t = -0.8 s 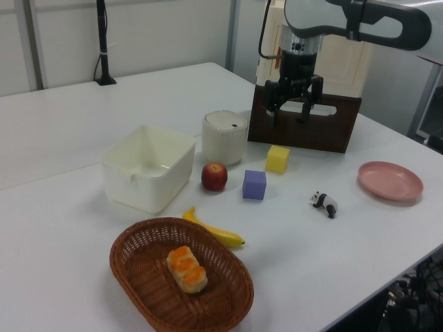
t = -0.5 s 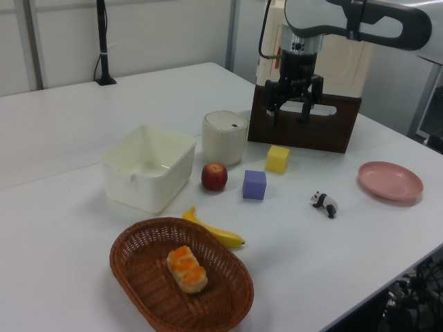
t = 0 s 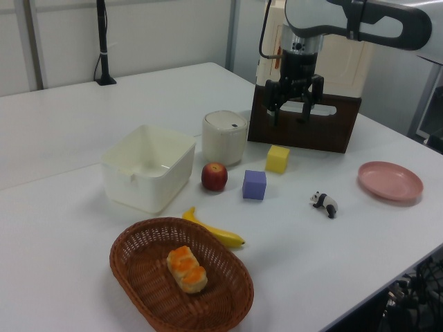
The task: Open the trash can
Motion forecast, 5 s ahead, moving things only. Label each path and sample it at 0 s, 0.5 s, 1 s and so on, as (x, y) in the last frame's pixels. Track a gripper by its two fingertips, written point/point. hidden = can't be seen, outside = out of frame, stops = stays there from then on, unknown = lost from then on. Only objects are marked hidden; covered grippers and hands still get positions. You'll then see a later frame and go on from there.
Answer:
gripper: (304, 119)/(274, 124) (304, 119)/(274, 124) (304, 119)/(274, 124) (304, 119)/(274, 124) (304, 119)/(274, 124) (302, 121)/(276, 126) (285, 124)/(284, 124) (258, 114)/(257, 114) (245, 108)/(245, 109) (246, 111)/(245, 111) (243, 111)/(242, 111)

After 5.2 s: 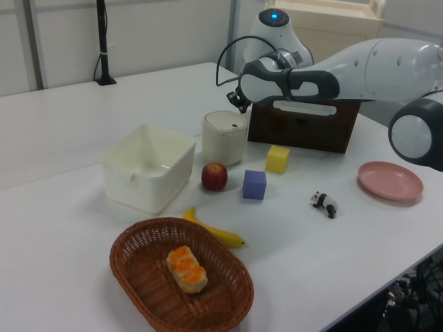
small white lidded trash can: (225, 138) (225, 138) (225, 138) (225, 138) (225, 138) (225, 138) (225, 138) (224, 138) (224, 133) (224, 128) (224, 128)
gripper: (243, 111)/(242, 111) (240, 112)/(239, 112) (239, 118)/(238, 118) (240, 121)/(238, 122) (238, 122)/(237, 123) (238, 123)/(237, 123) (237, 123)/(236, 124) (237, 121)/(236, 122) (237, 96)/(236, 97) (245, 108)/(243, 108) (293, 98)/(279, 100)

